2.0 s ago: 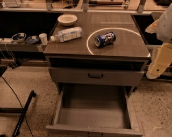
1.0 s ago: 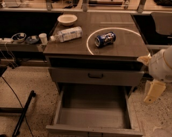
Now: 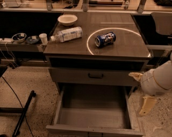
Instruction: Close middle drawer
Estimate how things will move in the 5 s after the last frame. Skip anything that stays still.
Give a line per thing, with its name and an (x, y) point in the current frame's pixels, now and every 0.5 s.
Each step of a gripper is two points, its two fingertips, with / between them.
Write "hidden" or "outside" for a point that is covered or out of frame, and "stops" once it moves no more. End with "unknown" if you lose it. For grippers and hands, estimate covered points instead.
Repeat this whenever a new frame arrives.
robot gripper with yellow fingers: (129, 74)/(138, 115) (126, 97)/(131, 123) (124, 121)/(126, 125) (123, 124)/(124, 126) (121, 131)/(122, 133) (119, 136)/(120, 136) (116, 136)/(117, 136) (111, 136)/(112, 136) (104, 136)/(105, 136) (102, 136)/(103, 136) (101, 134)/(102, 136)

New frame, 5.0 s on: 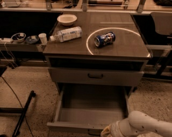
grey middle drawer with black handle: (94, 108) (94, 107) (94, 106) (94, 106) (94, 106) (94, 105) (94, 103) (94, 97) (94, 97) (95, 95) (95, 92)
robot gripper with yellow fingers: (101, 134)/(102, 136) (101, 134)/(101, 136) (100, 132)/(101, 135) (103, 132)/(103, 135) (105, 132)/(106, 135) (106, 131)/(107, 133) (106, 127)/(107, 130) (107, 120)/(107, 122) (107, 118)/(107, 120) (107, 115)/(107, 118) (107, 113)/(107, 116)

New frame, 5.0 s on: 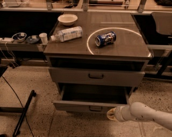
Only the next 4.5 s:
grey middle drawer with black handle: (95, 92) (95, 91) (95, 88) (94, 88) (94, 87) (94, 85) (94, 83) stops
robot gripper with yellow fingers: (107, 113)/(107, 116) (106, 110)/(106, 112) (106, 106)/(106, 108) (105, 105)/(105, 108) (104, 104)/(104, 107) (103, 103)/(103, 106) (101, 102)/(102, 104) (102, 101)/(103, 103) (103, 100)/(104, 102) (104, 99)/(104, 101)

